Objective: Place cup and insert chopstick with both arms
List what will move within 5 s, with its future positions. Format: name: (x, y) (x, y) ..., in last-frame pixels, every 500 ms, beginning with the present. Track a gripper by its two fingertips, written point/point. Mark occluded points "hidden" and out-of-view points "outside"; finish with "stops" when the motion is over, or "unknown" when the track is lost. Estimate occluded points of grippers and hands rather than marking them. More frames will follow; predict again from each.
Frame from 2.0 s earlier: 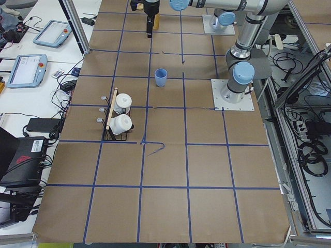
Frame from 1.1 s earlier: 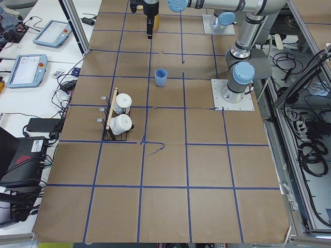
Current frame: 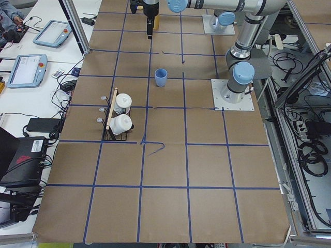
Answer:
light blue cup: (161, 78) (161, 78) (161, 78) (161, 78) (161, 78) (161, 77) (160, 74) (159, 70) (157, 51) (158, 46) (159, 45)
left gripper: (149, 39)/(149, 36) (153, 55)/(153, 52) (156, 72)/(156, 68) (158, 79)/(158, 75) (159, 83)/(159, 78) (160, 85)/(160, 80) (159, 79)/(159, 75) (158, 74)/(158, 71) (159, 54)/(157, 51) (161, 48)/(158, 46) (162, 47)/(158, 45)

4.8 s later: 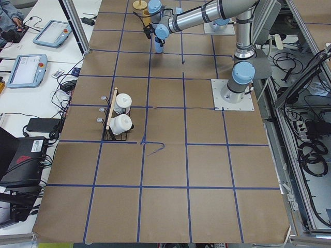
pink chopstick: hidden hidden hidden hidden hidden hidden (162, 29) (162, 32) (162, 37) (162, 43) (162, 44)
left gripper: (162, 47)/(158, 44) (162, 48)/(158, 45) (162, 49)/(158, 46) (160, 49)/(157, 46) (157, 49)/(155, 45) (154, 46)/(153, 42) (151, 43)/(150, 39) (148, 42)/(148, 38) stops

